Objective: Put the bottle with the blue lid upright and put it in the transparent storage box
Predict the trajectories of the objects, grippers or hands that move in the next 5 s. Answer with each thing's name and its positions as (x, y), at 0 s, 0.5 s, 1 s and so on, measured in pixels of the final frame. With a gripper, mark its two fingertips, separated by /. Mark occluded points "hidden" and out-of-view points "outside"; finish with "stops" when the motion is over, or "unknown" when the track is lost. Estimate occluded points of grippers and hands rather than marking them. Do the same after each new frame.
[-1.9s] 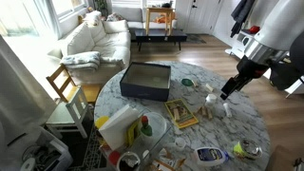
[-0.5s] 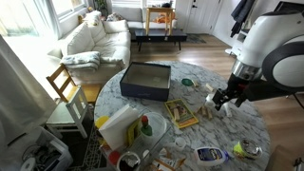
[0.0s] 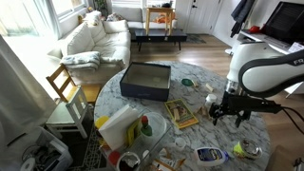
white bottle with blue lid: (211, 156) (211, 156) (211, 156) (211, 156) (211, 156) (211, 156) (211, 156) (211, 155) (210, 154) (207, 153) (206, 152)
gripper: (235, 126)/(215, 124) (234, 125)/(214, 123) (222, 132)/(202, 124) (228, 148)/(207, 138) (228, 151)/(207, 140) (231, 159)/(209, 148) (229, 162)/(208, 149) (224, 157)/(205, 144) (223, 155)/(205, 141) (217, 151)/(200, 138) (220, 153)/(202, 141)

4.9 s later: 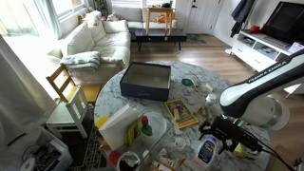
white bottle with blue lid: (206, 152) (206, 152) (206, 152) (207, 151) (204, 149) (206, 144) (207, 138) (208, 132) (208, 130) (208, 129) (208, 126)
gripper: (218, 153)/(200, 140) (221, 149)/(203, 139) (220, 150)/(202, 140) (215, 151)/(202, 143) (212, 150)/(200, 142) (215, 145)/(202, 138) (219, 139)/(206, 133) (220, 127)/(207, 123) (219, 122)/(206, 118) (220, 124)/(202, 119) (218, 124)/(198, 117)

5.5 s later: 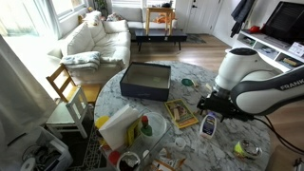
white bottle with blue lid: (208, 125) (208, 125) (208, 125) (208, 126) (209, 127) (209, 128) (206, 130) (211, 131) (211, 135) (209, 136) (208, 131)
gripper: (220, 120)/(202, 114) (221, 119)/(204, 114) (220, 121)/(203, 116) (217, 121)/(202, 115) (214, 123)/(204, 119) (214, 123)/(204, 120) (212, 123)/(201, 120) (218, 122)/(206, 120) (217, 124)/(205, 121) (216, 127)/(204, 125) (215, 119)/(203, 118)

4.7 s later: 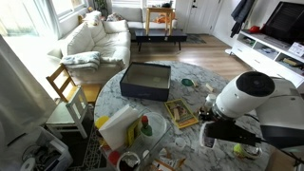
white bottle with blue lid: (209, 134) (206, 130) (204, 128) (203, 127) (204, 126) (204, 125) (204, 125) (205, 125) (205, 125) (205, 125) (202, 123)
gripper: (215, 123)/(203, 121) (214, 118)/(203, 117) (211, 117)/(200, 115) (212, 118)/(196, 115) (212, 116)/(193, 113) (208, 112)/(190, 111) (210, 112)/(192, 114) (215, 113)/(196, 114) (217, 115)/(198, 112) (218, 119)/(200, 114) (211, 120)/(203, 117)

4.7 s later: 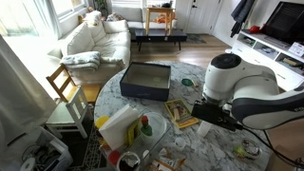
white bottle with blue lid: (205, 125) (199, 122) (193, 119) (190, 118) (176, 112) (156, 119) (142, 143) (139, 144) (138, 140) (138, 144) (137, 146)
gripper: (214, 120)/(202, 116) (209, 119)/(200, 116) (200, 112)/(191, 111) (198, 109)/(188, 109) (182, 99)/(173, 102) (162, 104)/(153, 110) (142, 131)/(136, 143) (138, 128)/(134, 141) (138, 125)/(133, 137) (137, 130)/(133, 141) (136, 130)/(132, 141)

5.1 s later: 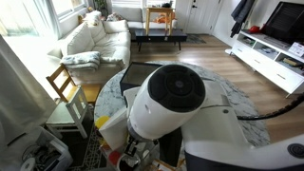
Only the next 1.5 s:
gripper: (136, 130)/(131, 141) (141, 116)/(130, 138) (152, 103)/(141, 125) (158, 97)/(152, 118)

